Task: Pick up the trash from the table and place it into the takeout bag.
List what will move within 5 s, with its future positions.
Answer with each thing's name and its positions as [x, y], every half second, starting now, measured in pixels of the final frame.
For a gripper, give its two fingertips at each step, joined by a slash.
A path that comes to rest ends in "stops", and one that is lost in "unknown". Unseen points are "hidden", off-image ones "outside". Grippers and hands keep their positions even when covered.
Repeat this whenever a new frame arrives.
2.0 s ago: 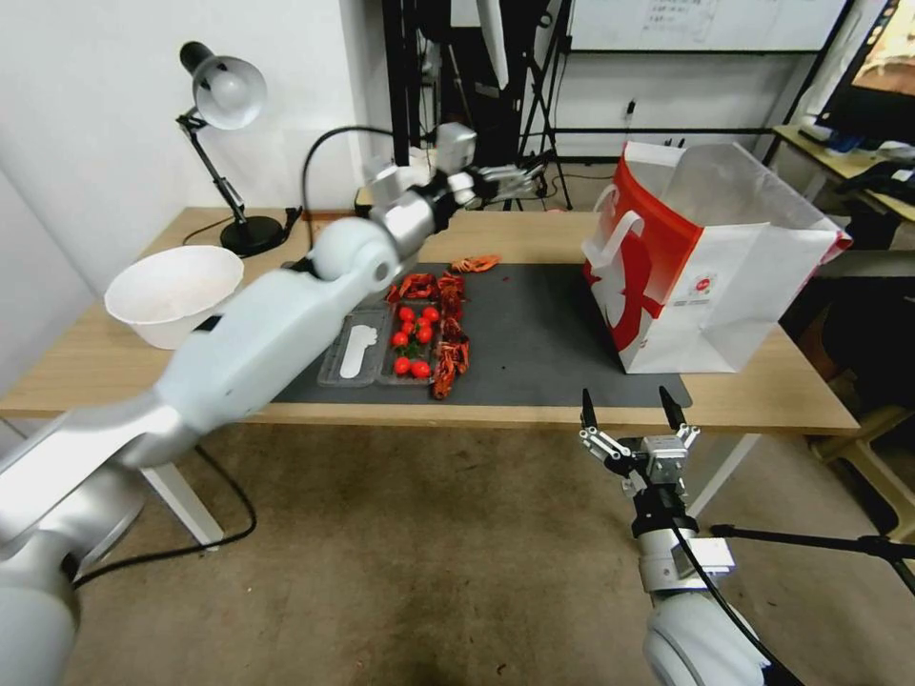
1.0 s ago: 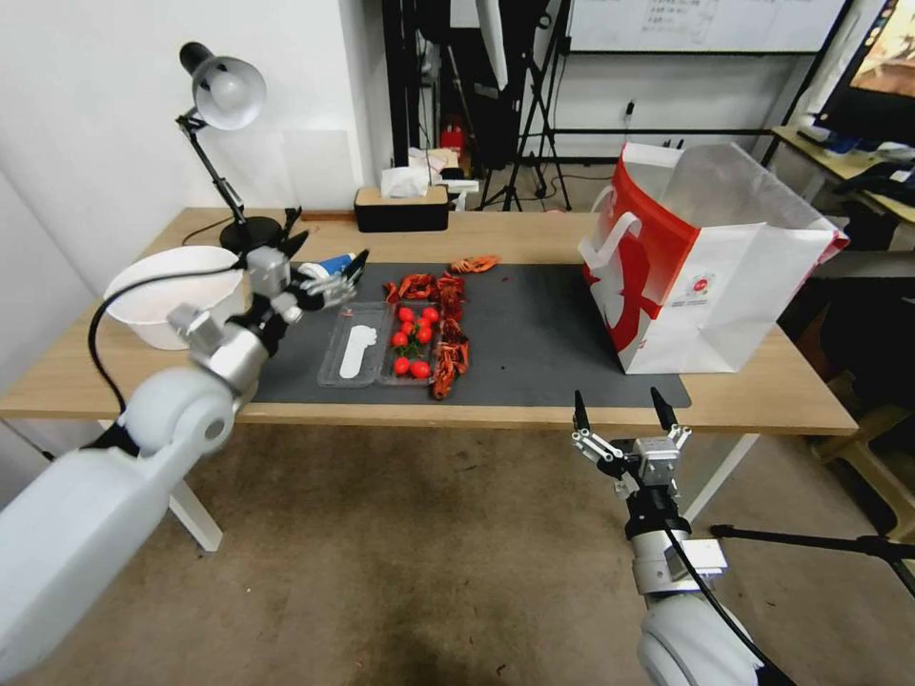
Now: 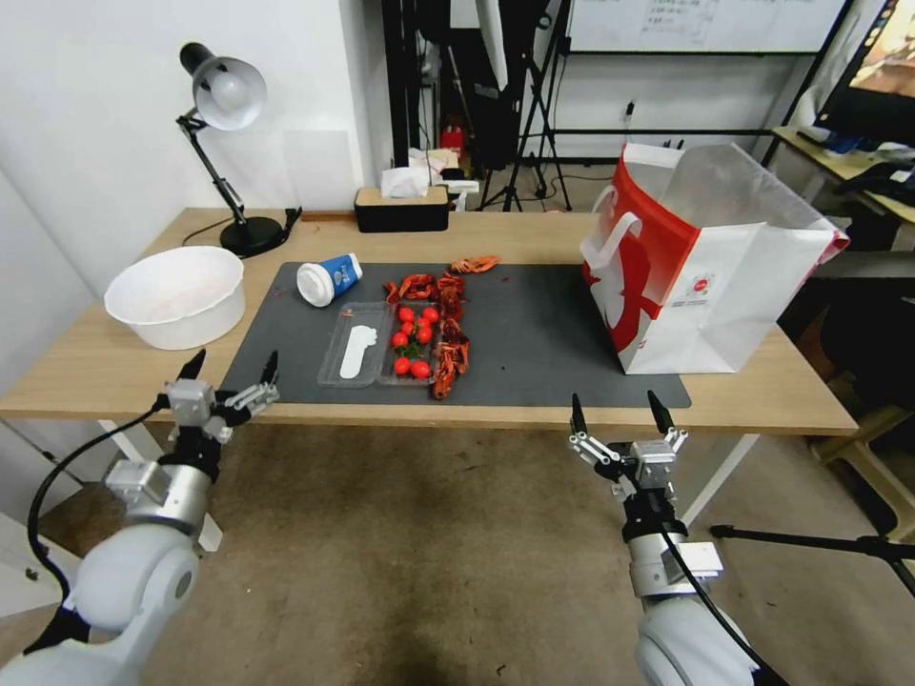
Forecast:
blue paper cup with white lid: [329, 279] [329, 279] [329, 279] [329, 279] [329, 279] [329, 279] [329, 279] [329, 279] [355, 249] [388, 212] [420, 174]
robot's left gripper: [205, 357]/[274, 359] [195, 383]/[265, 384] [230, 343]/[296, 350] [274, 316]/[327, 329] [277, 292]/[327, 307] [298, 280]/[344, 294] [298, 266]/[343, 283] [302, 268]/[344, 284] [308, 274]/[341, 287] [310, 274]/[339, 285] [311, 266]/[340, 278]

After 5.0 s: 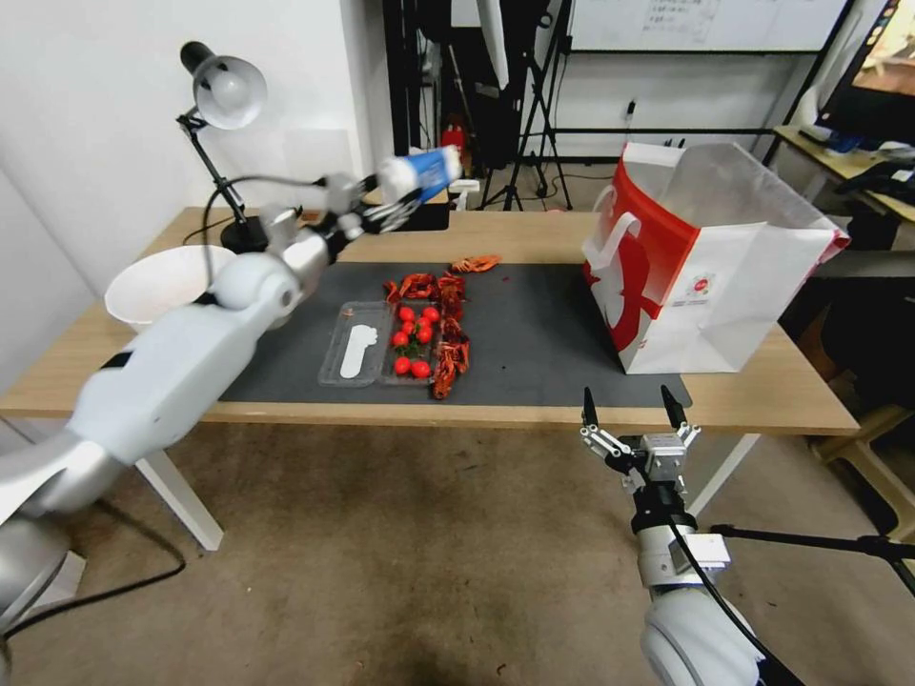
blue paper cup with white lid: [420, 174] [580, 115] [726, 111] [746, 161] [731, 173] hidden hidden hidden hidden hidden hidden
robot's left gripper: [311, 266]/[340, 278] [418, 155]/[449, 173] [601, 92]/[638, 117] [709, 143]/[746, 172] [701, 152]/[743, 186] [683, 131]/[740, 168] [502, 93]/[557, 111] [387, 152]/[437, 169] [309, 201]/[363, 221] [273, 253]/[334, 271] [212, 292]/[280, 302]

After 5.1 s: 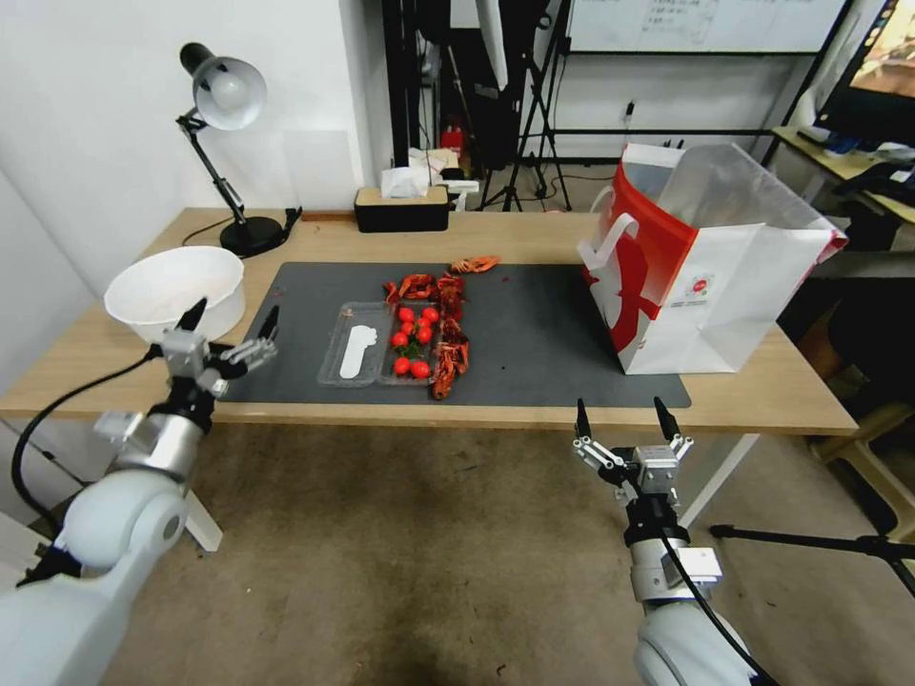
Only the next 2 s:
robot's left gripper: [205, 305]/[273, 313] [184, 369]/[255, 374] [199, 391]/[268, 397] stops

